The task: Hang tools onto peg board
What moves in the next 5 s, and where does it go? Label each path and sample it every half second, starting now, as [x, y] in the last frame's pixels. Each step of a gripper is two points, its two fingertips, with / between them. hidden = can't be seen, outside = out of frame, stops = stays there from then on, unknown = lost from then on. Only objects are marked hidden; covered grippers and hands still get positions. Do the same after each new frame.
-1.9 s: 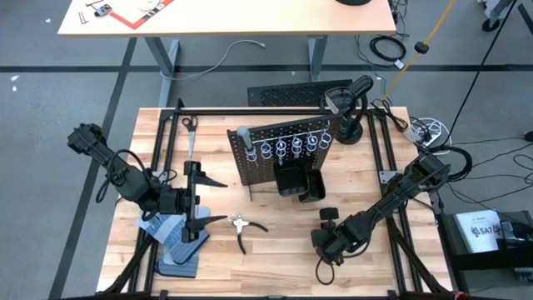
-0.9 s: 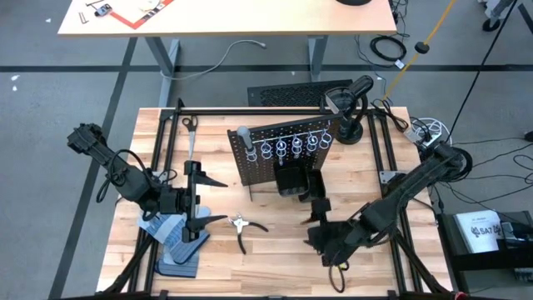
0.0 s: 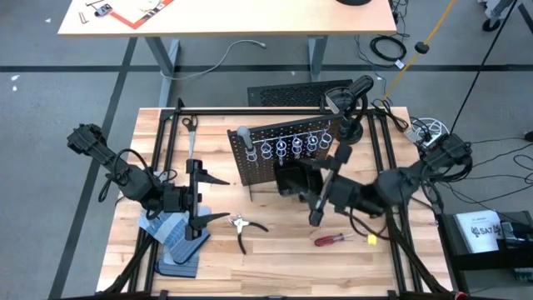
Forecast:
small silver wrench: [311, 147] [311, 147] [311, 147] [313, 145] [314, 143] [311, 141] [310, 136] [311, 134] [313, 145] [317, 172] [323, 209]
robot's right gripper: [288, 180]/[296, 160] [299, 148]/[311, 132] [309, 145]/[316, 136] [307, 139]/[314, 131] [310, 135]/[310, 134] [308, 133]/[308, 133] [308, 128]/[308, 128] [311, 127]/[312, 127] [314, 138]/[314, 138] [315, 172]/[315, 172] [323, 207]/[323, 207]

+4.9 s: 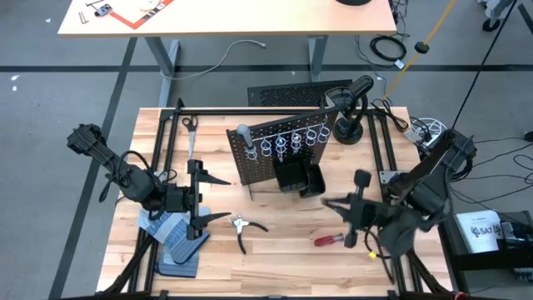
small silver wrench: [323, 202] [323, 229] hidden hidden hidden hidden [321, 233] stops
robot's right gripper: [322, 198]/[322, 198] [320, 230]/[320, 230] [314, 232]/[314, 232] [310, 237]/[310, 237] [311, 240]/[310, 234] [299, 222]/[298, 213] [305, 159]/[312, 149] [290, 139]/[296, 130] [290, 138]/[295, 131] [289, 139]/[291, 135] [287, 139]/[289, 135]

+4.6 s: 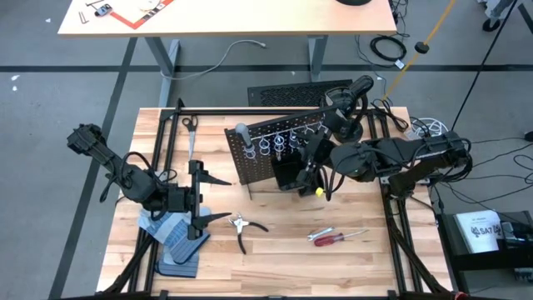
medium silver wrench: [293, 145] [292, 144] [291, 142] [296, 138] [300, 134] [304, 134] [307, 140] [311, 146] [324, 210] hidden hidden
large silver wrench: [279, 149] [278, 149] [278, 149] [283, 148] [287, 147] stops
gray-handled screwdriver: [247, 141] [246, 141] [246, 141] [251, 141] [257, 142] stops
robot's right gripper: [289, 139]/[291, 135] [287, 139]/[289, 136] [287, 135]/[287, 135] [293, 129]/[294, 129] [298, 129]/[298, 129] [298, 120]/[298, 119] [299, 121]/[300, 121] [306, 140]/[306, 140] [325, 212]/[325, 212] [312, 232]/[312, 232] [307, 234]/[307, 234]

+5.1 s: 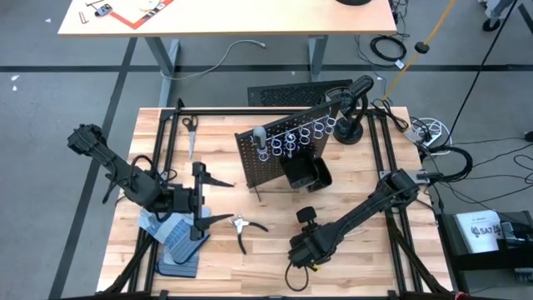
large silver wrench: [290, 147] [290, 147] [290, 147] [290, 147] [290, 147] [290, 147] [290, 147] [290, 145] [289, 142] [289, 138] [290, 133]
robot's right gripper: [309, 233]/[309, 232] [307, 234]/[306, 233] [309, 234]/[306, 227] [299, 211]/[300, 201] [304, 152]/[312, 142] [292, 142]/[299, 132] [287, 140]/[294, 130] [288, 138]/[291, 133] [289, 135]/[289, 135] [289, 132]/[289, 132] [293, 124]/[293, 124]

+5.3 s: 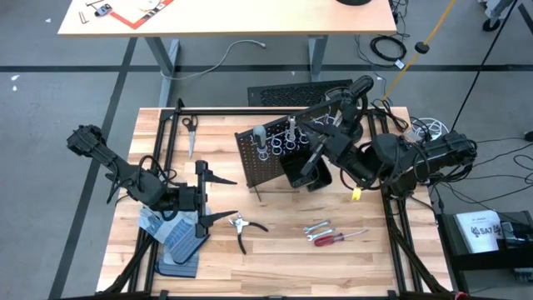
large silver wrench: [292, 129] [288, 148] [290, 146] [290, 142] [291, 138] [291, 135] [294, 139] [302, 154] [306, 163] hidden hidden
robot's right gripper: [296, 119]/[296, 119] [297, 127]/[297, 127] [288, 138]/[294, 129] [284, 135]/[290, 127] [288, 130]/[288, 130] [287, 127]/[287, 127] [292, 123]/[292, 123] [301, 137]/[301, 137] [311, 177]/[311, 177] [311, 214]/[311, 213] [305, 221]/[305, 221]

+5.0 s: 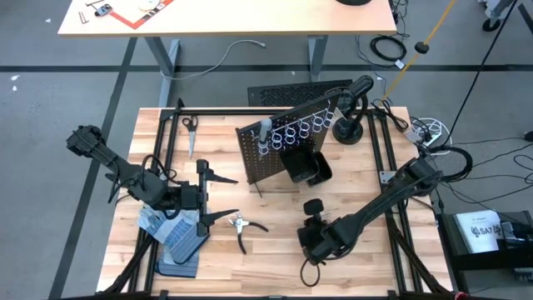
gray-handled screwdriver: [263, 137] [263, 137] [263, 137] [263, 137] [263, 137] [263, 137] [263, 137] [263, 137] [262, 137] [262, 133] [263, 126]
robot's right gripper: [305, 221]/[305, 221] [303, 223]/[303, 223] [302, 227]/[301, 223] [292, 232]/[289, 224] [265, 194]/[269, 185] [264, 178]/[268, 164] [300, 155]/[304, 144] [274, 153]/[282, 133] [253, 143]/[261, 124] [256, 126]/[260, 118] [258, 122]/[262, 114]

